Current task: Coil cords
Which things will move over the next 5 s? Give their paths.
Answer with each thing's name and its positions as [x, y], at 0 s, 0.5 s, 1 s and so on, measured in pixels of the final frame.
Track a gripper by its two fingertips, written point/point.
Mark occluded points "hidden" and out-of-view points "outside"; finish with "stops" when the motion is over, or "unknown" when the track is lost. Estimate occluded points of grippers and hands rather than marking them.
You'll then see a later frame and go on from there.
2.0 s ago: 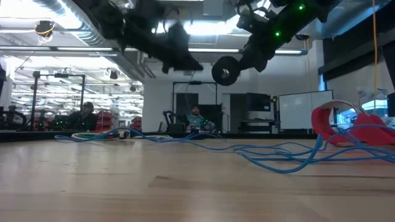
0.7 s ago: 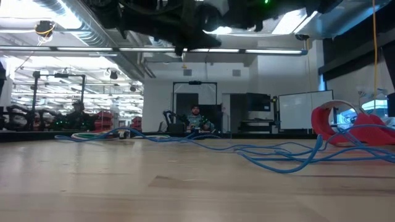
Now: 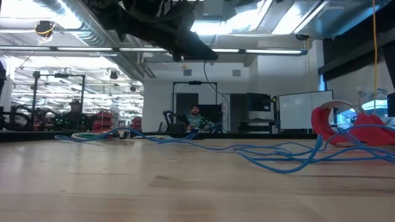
black spool: hidden [230, 1] [231, 1] [231, 1] [231, 1] [231, 1] [234, 13] [232, 53] [221, 65] [208, 44] [212, 22]
robot's left gripper: [217, 58]/[217, 58] [215, 61]/[217, 60] [222, 54]/[224, 52] [233, 54]/[234, 52] [237, 55]/[238, 52] [241, 60]/[241, 60] [217, 76]/[217, 76] [203, 65]/[203, 65] [215, 47]/[215, 47] [221, 60]/[222, 60] [223, 58]/[223, 58]
robot's right gripper: outside outside outside outside outside outside [241, 13]/[241, 13] [241, 56]/[241, 56] [227, 69]/[228, 68] [212, 46]/[213, 45] [223, 21]/[224, 21]

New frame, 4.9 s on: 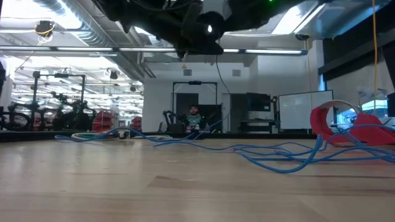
black spool: [210, 27] [223, 4] [227, 3] [235, 29] [220, 57] [214, 47] [213, 26] [217, 7] hidden hidden [246, 1]
robot's left gripper: [222, 58]/[222, 58] [223, 58]/[223, 58] [219, 58]/[219, 58] [208, 44]/[208, 44] [212, 44]/[212, 44] [223, 53]/[223, 53] [230, 33]/[230, 32] [232, 33]/[232, 32] [231, 36]/[231, 36] [231, 38]/[231, 38] [216, 49]/[216, 49]
robot's right gripper: [220, 27]/[220, 27] [233, 2]/[234, 3] [237, 0]/[238, 1] [247, 28]/[247, 28] [231, 66]/[231, 66] [218, 51]/[219, 51] [218, 36]/[219, 36] [215, 22]/[215, 23] outside outside [242, 1]/[243, 1]

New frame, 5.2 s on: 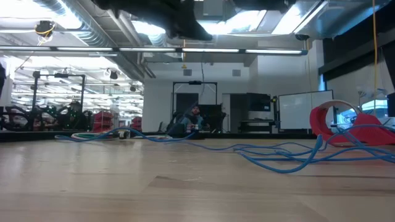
black spool: [246, 1] [234, 30] [222, 41] [216, 27] [216, 17] hidden hidden hidden hidden hidden hidden
blue cord: [278, 142] [277, 142] [277, 142] [279, 142] [281, 142] [282, 142] [288, 142] [296, 142] stops
robot's left gripper: [211, 37]/[211, 37] [202, 15]/[202, 15] [207, 11]/[207, 11] outside [226, 22]/[227, 22] [224, 29]/[224, 29] [223, 34]/[223, 34] [216, 50]/[216, 50] [240, 39]/[243, 32] [260, 36]/[265, 29] [263, 34]/[267, 30]
robot's right gripper: [245, 8]/[245, 9] [239, 44]/[240, 44] [223, 53]/[223, 53] [217, 46]/[218, 46] [212, 32]/[213, 33] [219, 8]/[219, 9] outside outside stops

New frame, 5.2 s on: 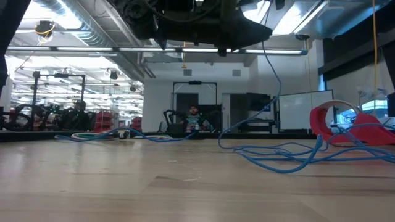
black spool: hidden hidden hidden [229, 21] [221, 34] [222, 45] [218, 38] [215, 30] [212, 25] [208, 24] [207, 24]
blue cord: [299, 142] [297, 143] [295, 143] [292, 143] [291, 143] [291, 143] [292, 143] [294, 144] stops
robot's left gripper: [268, 36]/[271, 33] [255, 52]/[255, 52] [215, 62]/[215, 62] [196, 50]/[196, 50] [186, 62]/[186, 62] [186, 46]/[186, 46] [201, 35]/[201, 35] [215, 55]/[216, 55] [218, 44]/[218, 44] [214, 49]/[214, 49] [213, 50]/[213, 50]
robot's right gripper: outside outside [237, 6]/[237, 6] [228, 41]/[229, 41] [219, 44]/[220, 44] [224, 59]/[224, 59] [215, 68]/[215, 68] [204, 53]/[204, 53] [205, 36]/[205, 36] [208, 39]/[208, 39] [207, 39]/[208, 39]

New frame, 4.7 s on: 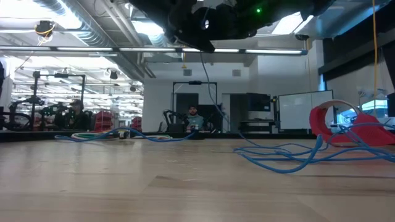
black spool: [207, 24] [207, 24] [207, 24] [207, 24] [207, 24] [207, 22] [207, 15] [211, 5] hidden hidden hidden
robot's left gripper: [213, 51]/[213, 51] [212, 52]/[212, 52] [214, 50]/[216, 49] [210, 50]/[213, 48] [205, 48]/[207, 47] [209, 43]/[209, 43] [214, 36]/[214, 36] [223, 39]/[223, 39] [219, 45]/[219, 45] [204, 55]/[204, 55] [196, 63]/[196, 63]
robot's right gripper: [208, 39]/[208, 39] [207, 38]/[208, 38] [207, 38]/[208, 38] [207, 38]/[208, 38] [207, 38]/[208, 38] [207, 37]/[208, 37] [206, 30]/[206, 30] [200, 10]/[201, 10] outside outside [212, 6]/[212, 6]

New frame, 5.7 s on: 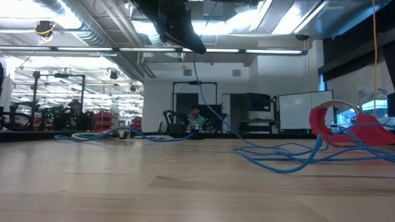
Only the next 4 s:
robot's left gripper: [202, 55]/[202, 55] [204, 54]/[204, 54] [203, 54]/[203, 54] [198, 48]/[198, 48] [200, 48]/[200, 48] [190, 53]/[190, 53] [188, 56]/[189, 54] [202, 64]/[201, 60] [207, 72]/[207, 68]
robot's right gripper: outside outside outside outside outside [214, 6]/[214, 6] [214, 12]/[214, 12] stops

